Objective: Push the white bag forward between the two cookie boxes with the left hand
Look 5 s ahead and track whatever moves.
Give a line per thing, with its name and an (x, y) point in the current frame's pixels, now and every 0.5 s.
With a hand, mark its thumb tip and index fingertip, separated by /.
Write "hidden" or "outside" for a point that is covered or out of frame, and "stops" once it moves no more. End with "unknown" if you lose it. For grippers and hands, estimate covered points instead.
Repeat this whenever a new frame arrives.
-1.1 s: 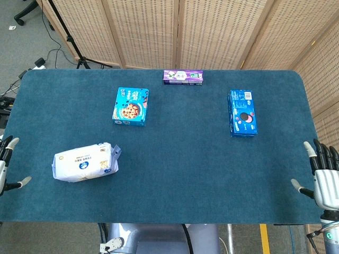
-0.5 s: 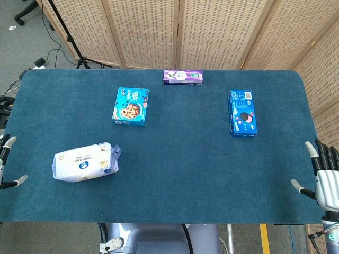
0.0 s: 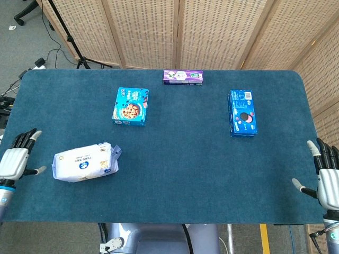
white wipes bag: (85, 162) (102, 161) (138, 160) (162, 163) (169, 165) (169, 165) (169, 165) (169, 165) (169, 165) (174, 148) (178, 133)
left robot hand: (46, 168)/(41, 132) (75, 164)/(76, 126) (112, 156)/(120, 122) (136, 155)/(145, 124) (141, 155)/(152, 123) (137, 169)/(156, 143) (139, 199)/(160, 183) (143, 206)/(161, 204) (156, 204)/(173, 205) (165, 178)/(180, 177) (171, 161)/(184, 160)
right robot hand: (293, 179)/(309, 141) (296, 179)/(313, 141) (299, 178)/(318, 140) (301, 177)/(322, 139) (301, 177)/(321, 139) (298, 177)/(317, 139) (297, 177)/(315, 140) stops

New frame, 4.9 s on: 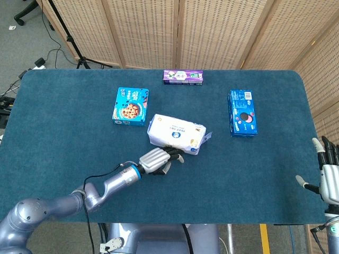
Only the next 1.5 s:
white wipes bag: (177, 134) (180, 125) (182, 110) (183, 107)
left robot hand: (170, 163)/(183, 162) (177, 153)/(189, 151) (179, 135)/(189, 132) (179, 129)/(189, 125)

